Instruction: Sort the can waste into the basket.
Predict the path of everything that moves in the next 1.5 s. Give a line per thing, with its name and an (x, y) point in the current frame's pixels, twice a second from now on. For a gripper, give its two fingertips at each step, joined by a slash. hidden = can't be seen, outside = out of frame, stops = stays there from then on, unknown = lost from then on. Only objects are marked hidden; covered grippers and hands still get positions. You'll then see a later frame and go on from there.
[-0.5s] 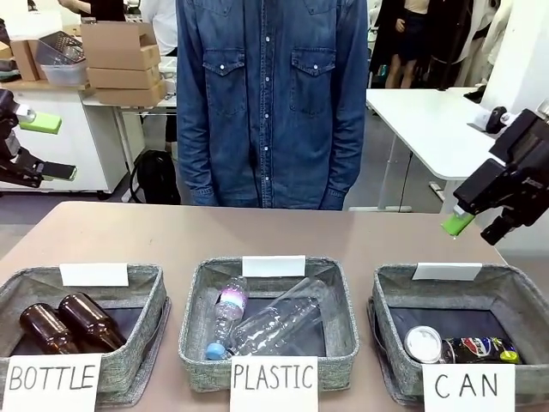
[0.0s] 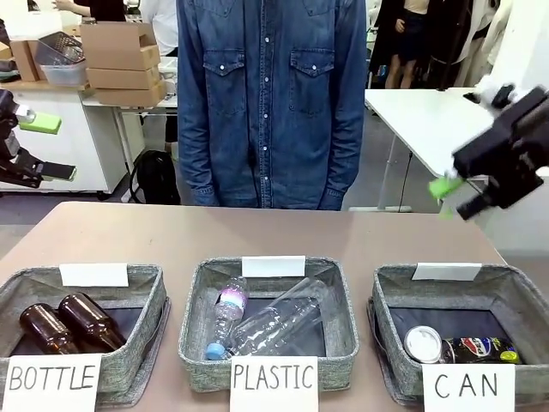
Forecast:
robot's right gripper: (463, 221)/(435, 199) (448, 180)/(435, 138) (449, 192)/(430, 155) (449, 192)/(431, 155)

